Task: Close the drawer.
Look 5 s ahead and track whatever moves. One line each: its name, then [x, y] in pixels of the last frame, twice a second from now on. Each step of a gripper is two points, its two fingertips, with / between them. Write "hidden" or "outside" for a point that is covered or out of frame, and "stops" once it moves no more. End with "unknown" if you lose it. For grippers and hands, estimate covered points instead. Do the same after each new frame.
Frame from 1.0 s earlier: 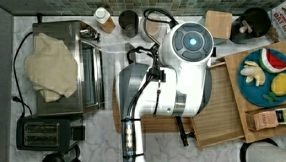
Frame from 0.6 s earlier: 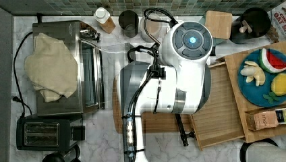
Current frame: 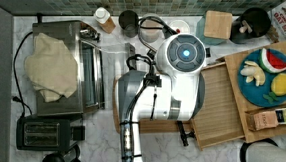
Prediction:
wooden drawer with black handle: [211, 105] [211, 105] [211, 105] [211, 105] [211, 105] [211, 105] [211, 105] [214, 104] [220, 103] [231, 99] [241, 96]
gripper: [165, 66]/[161, 64] [162, 75]/[159, 73] [160, 89]/[156, 88] [162, 95]/[158, 95] [163, 102]/[159, 103] [165, 101]/[161, 102] [168, 107]/[165, 107] [175, 105]/[171, 106] [180, 103]/[176, 104] [199, 99]/[196, 99] [219, 94]/[216, 94]

